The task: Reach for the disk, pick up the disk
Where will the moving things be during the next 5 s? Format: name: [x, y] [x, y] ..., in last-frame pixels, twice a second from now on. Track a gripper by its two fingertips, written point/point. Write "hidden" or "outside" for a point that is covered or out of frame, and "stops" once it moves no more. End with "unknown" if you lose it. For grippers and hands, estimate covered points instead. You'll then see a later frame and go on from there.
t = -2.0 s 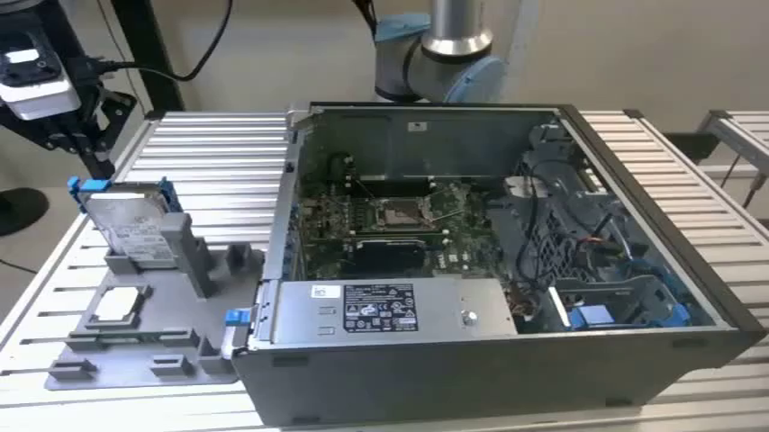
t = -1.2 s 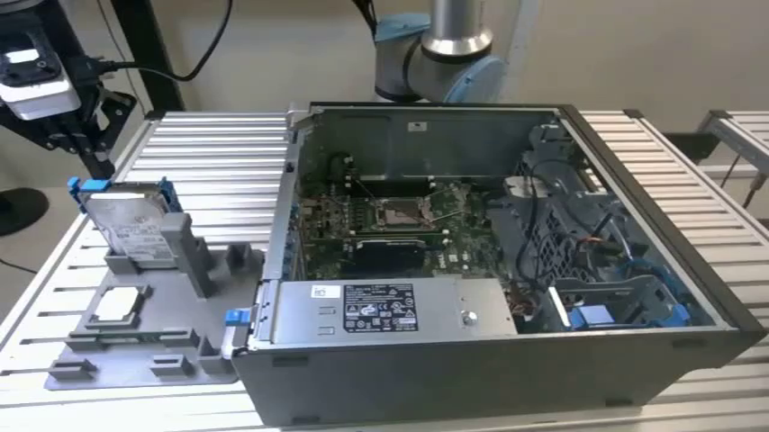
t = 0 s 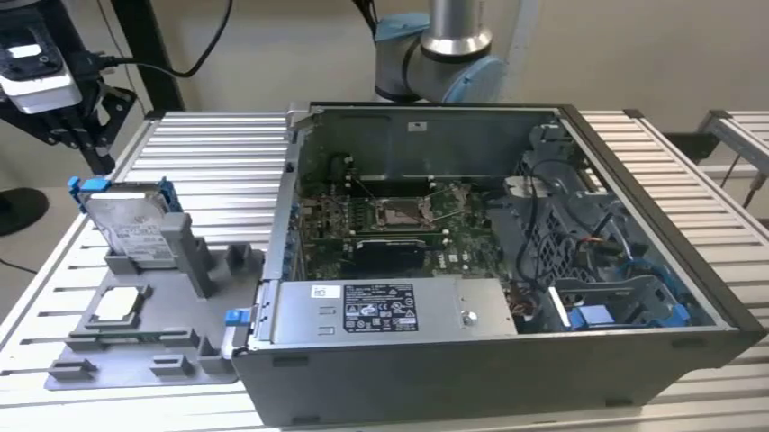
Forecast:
gripper: [109, 171]/[109, 171] [103, 170]/[103, 170] [97, 170]/[97, 170] [93, 167]/[93, 167] stops

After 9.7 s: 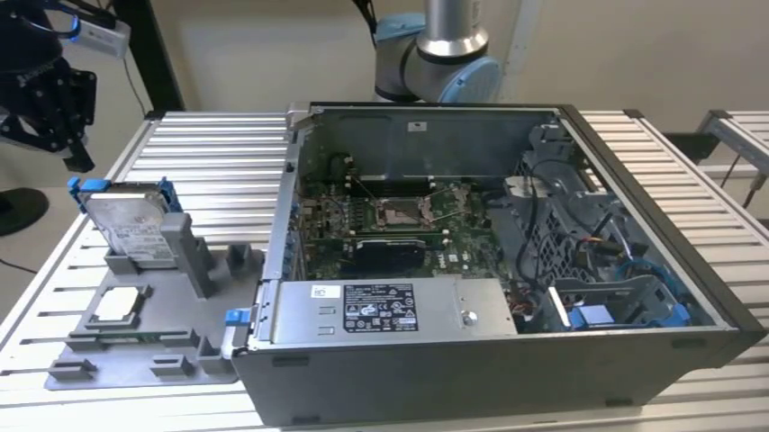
gripper: [86, 170]/[86, 170] [86, 170]/[86, 170] [86, 170]/[86, 170] [86, 170]/[86, 170] [86, 170]/[86, 170] [86, 170]/[86, 170] [95, 138]/[64, 186] [95, 138]/[64, 186] [95, 138]/[64, 186] [96, 139]/[64, 187] [99, 144]/[69, 192]

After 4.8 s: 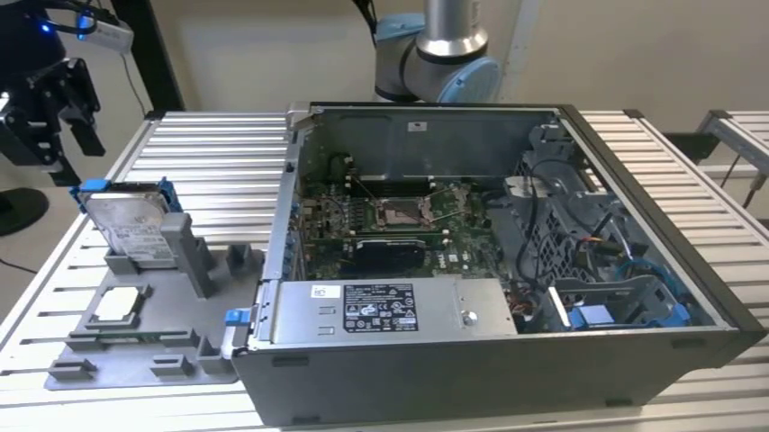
gripper: [98, 142]/[66, 190] [102, 148]/[72, 196] [105, 154]/[76, 202] [108, 160]/[79, 208] [111, 165]/[83, 213] [114, 171]/[87, 218] [117, 176]/[91, 223] [121, 180]/[96, 227] [124, 185]/[99, 232] [126, 191]/[102, 237] [128, 195]/[105, 242]

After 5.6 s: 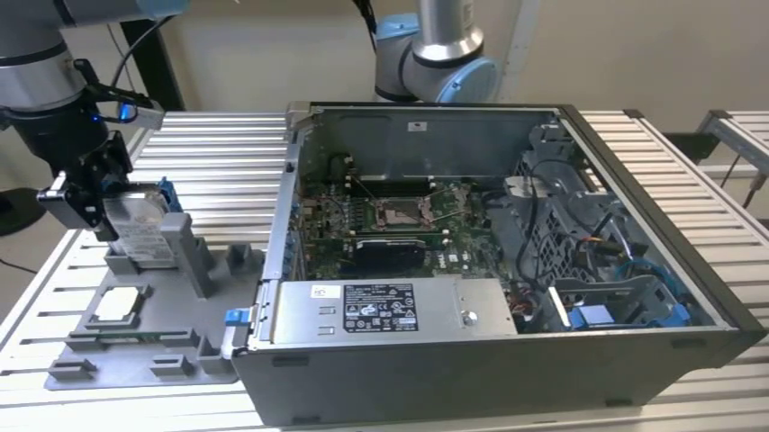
gripper: [129, 197]/[106, 244] [129, 197]/[106, 244] [122, 226]/[122, 226] [122, 226]/[122, 226] [122, 226]/[122, 226] [122, 226]/[122, 226] [122, 226]/[122, 226] [119, 222]/[119, 222] [117, 218]/[117, 218] [115, 215]/[115, 215] [113, 212]/[113, 212]

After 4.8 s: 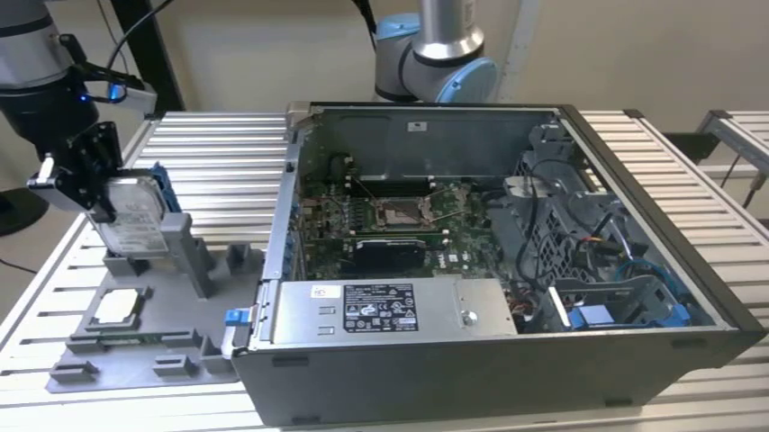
hard disk in blue caddy: [130, 212] [128, 208] [126, 203] [124, 197] [121, 189] [118, 181] [115, 174] [112, 169] [108, 161] [103, 152] [97, 140]
gripper: [113, 214]/[113, 214] [111, 209]/[111, 209] [108, 203]/[108, 203] [104, 196]/[104, 196] [99, 187]/[99, 187] [94, 178]/[94, 178] [90, 172]/[90, 172] [87, 167]/[87, 167] [83, 160]/[83, 160] [77, 151]/[77, 151] [70, 139]/[70, 139]

